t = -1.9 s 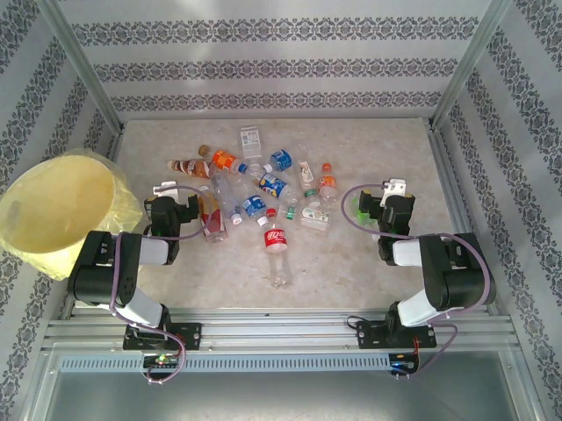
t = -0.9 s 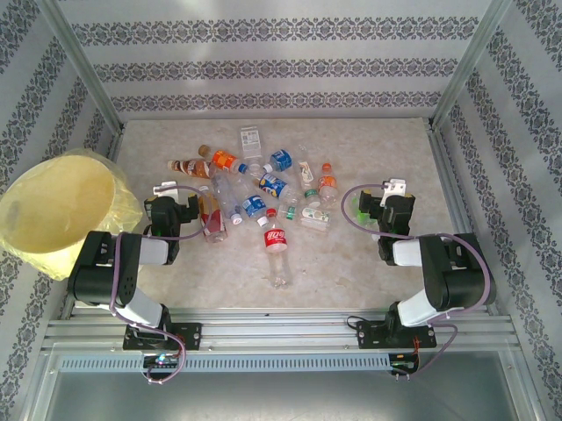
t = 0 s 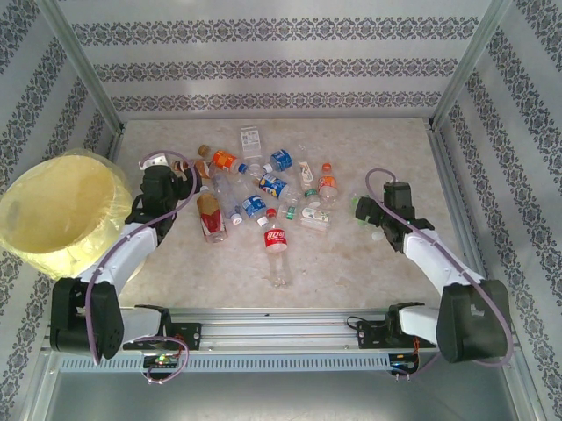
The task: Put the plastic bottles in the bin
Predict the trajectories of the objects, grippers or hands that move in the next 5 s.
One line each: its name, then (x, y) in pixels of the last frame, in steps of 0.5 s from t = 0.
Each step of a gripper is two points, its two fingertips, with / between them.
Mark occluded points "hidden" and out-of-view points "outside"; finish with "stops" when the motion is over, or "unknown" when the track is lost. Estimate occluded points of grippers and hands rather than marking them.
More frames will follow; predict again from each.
green plastic bottle: (367, 215) (365, 214) (365, 214) (365, 213) (361, 201) (346, 188) (323, 184) (310, 179) (296, 174) hidden hidden
robot's left gripper: (161, 181)/(191, 171) (165, 182)/(193, 170) (172, 181)/(199, 168) (173, 179)/(200, 166) (192, 174)/(216, 162) (268, 170)/(287, 163) (302, 164)/(319, 162) (300, 169)/(321, 168) (302, 168)/(315, 166) (239, 138)/(257, 136) (139, 120)/(164, 119)
robot's right gripper: (365, 206)/(394, 215) (354, 219)/(382, 228) (353, 217)/(379, 225) (355, 218)/(373, 222) (358, 212)/(375, 216) (335, 191)/(351, 193) (315, 195)/(329, 196) (306, 189)/(319, 188) (295, 191)/(319, 186) (320, 170)/(350, 166) (330, 162)/(361, 165)

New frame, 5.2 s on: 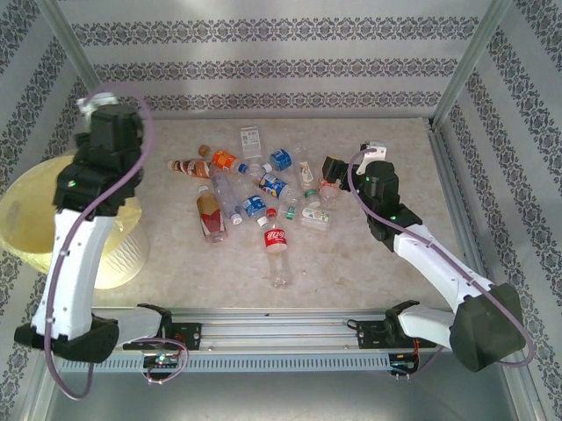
green plastic bottle: hidden hidden (88, 182) hidden hidden (97, 218) hidden hidden hidden hidden hidden
clear bottle with green and white label: (306, 217) (306, 217) (306, 217) (306, 217) (306, 217) (306, 217) (306, 217) (306, 217) (306, 217) (306, 189) (303, 171)
robot's left gripper: (91, 137)/(116, 132) (50, 184)/(71, 172) (74, 183)/(89, 170) (86, 180)/(101, 163) (77, 185)/(99, 160) (89, 175)/(118, 149) (149, 152)/(180, 137) (179, 142)/(207, 132) (191, 141)/(218, 133) (218, 142)/(244, 136) (265, 159)/(286, 156)
robot's right gripper: (331, 158)/(361, 161) (333, 156)/(362, 160) (334, 157)/(363, 162) (333, 157)/(363, 162) (333, 171)/(362, 176) (309, 213)/(335, 204) (306, 224)/(324, 203) (310, 233)/(321, 211) (316, 239)/(324, 221) (310, 212)/(321, 199) (301, 189)/(315, 181)

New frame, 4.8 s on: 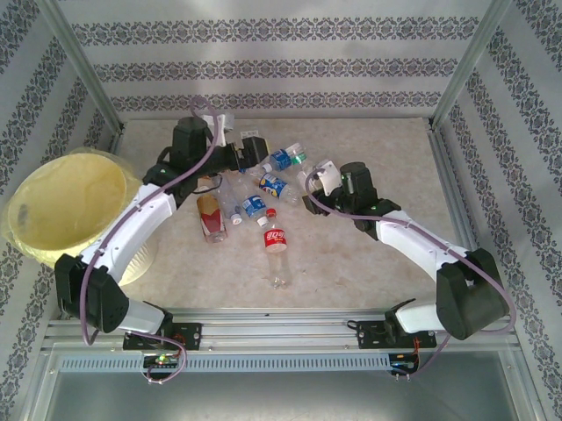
clear bottle with green and white label: (306, 172) (300, 168) (294, 165) (289, 162) (286, 162) (265, 159) (219, 153) hidden hidden hidden hidden
robot's left gripper: (245, 151)/(268, 147) (285, 171)/(307, 169) (286, 171)/(308, 168) (292, 167)/(305, 164) (290, 165)/(303, 163) (259, 155)/(275, 154) (204, 138)/(226, 137) (132, 124)/(160, 122) (35, 169)/(62, 158) (33, 214)/(55, 201) (34, 231)/(60, 212)
robot's right gripper: (305, 196)/(319, 186) (294, 189)/(308, 181) (289, 188)/(301, 180) (284, 190)/(300, 180) (286, 195)/(307, 178) (298, 179)/(324, 165) (303, 174)/(331, 163) (301, 169)/(329, 157) (298, 165)/(326, 155) stops

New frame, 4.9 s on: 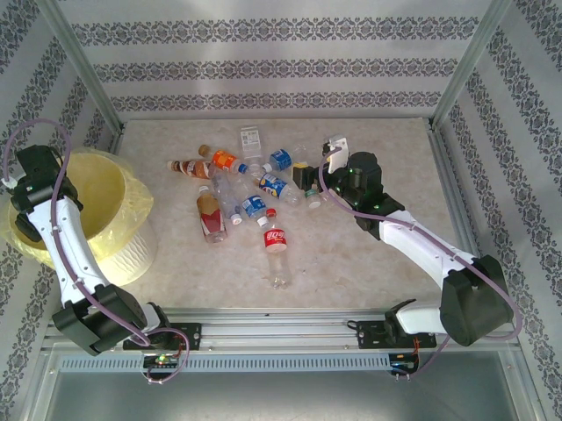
bottle with orange label and orange cap: (328, 187) (328, 187) (328, 187) (328, 187) (328, 185) (333, 178) (336, 172) (324, 168) (312, 168) (310, 164) (302, 161)
robot's left gripper: (35, 230)/(59, 213) (44, 223)/(72, 199) (67, 183)/(101, 158) (135, 154)/(166, 138) (155, 151)/(184, 136) (172, 148)/(200, 135) (223, 147)/(250, 139) (277, 157)/(300, 152) (300, 156)/(319, 150) (316, 160)/(326, 158) (311, 162)/(321, 159)
robot's right gripper: (295, 165)/(322, 154) (301, 172)/(329, 164) (321, 186)/(347, 188) (322, 187)/(343, 191) (321, 191)/(340, 194) (327, 194)/(342, 196) (328, 184)/(343, 185) (318, 181)/(332, 180) (306, 185)/(319, 182) (303, 178)/(316, 175) (296, 187)/(319, 177)

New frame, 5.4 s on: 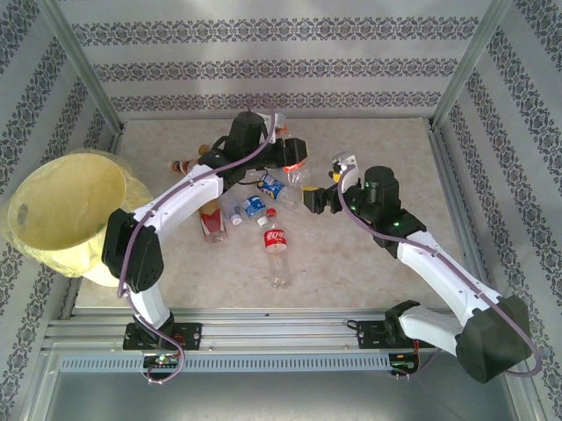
bottle with orange label and orange cap: (292, 159) (258, 154) (206, 153) (154, 152) (126, 151) hidden hidden hidden hidden hidden hidden
robot's left gripper: (294, 152)/(306, 150) (261, 142)/(275, 140) (217, 138)/(234, 135) (147, 137)/(169, 133) (76, 162)/(97, 151) (59, 189)/(73, 173) (59, 201)/(71, 176) (67, 194)/(82, 163) (84, 163)/(106, 132) (157, 135)/(186, 117) (174, 135)/(203, 119)
robot's right gripper: (304, 188)/(328, 174) (308, 183)/(334, 169) (307, 181)/(334, 169) (304, 175)/(330, 164) (300, 170)/(326, 160) (298, 168)/(324, 158) (298, 169)/(324, 158) (307, 174)/(335, 167) (316, 183)/(344, 183) (314, 193)/(340, 194) (308, 199)/(328, 199)

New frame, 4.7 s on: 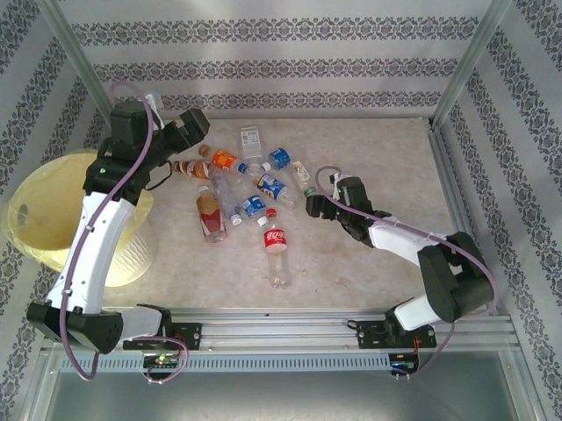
clear bottle with green and white label: (301, 176) (301, 176) (301, 175) (307, 174) (317, 171) (321, 166) (316, 161) (304, 161) (300, 159) (289, 155) (256, 145)
robot's left gripper: (173, 135)/(202, 119) (172, 135)/(202, 119) (171, 135)/(201, 120) (174, 135)/(205, 122) (214, 140)/(242, 132) (262, 151)/(288, 148) (289, 153)/(312, 150) (302, 154)/(316, 151) (300, 152)/(313, 149) (287, 149)/(301, 145) (253, 132)/(269, 129)
robot's right gripper: (311, 201)/(335, 201) (307, 196)/(325, 196) (306, 195)/(323, 196) (308, 197)/(320, 197) (318, 197)/(329, 197) (320, 189)/(331, 189) (311, 185)/(321, 185) (300, 187)/(309, 186) (292, 189)/(310, 188) (300, 189)/(323, 187) (308, 196)/(334, 199)

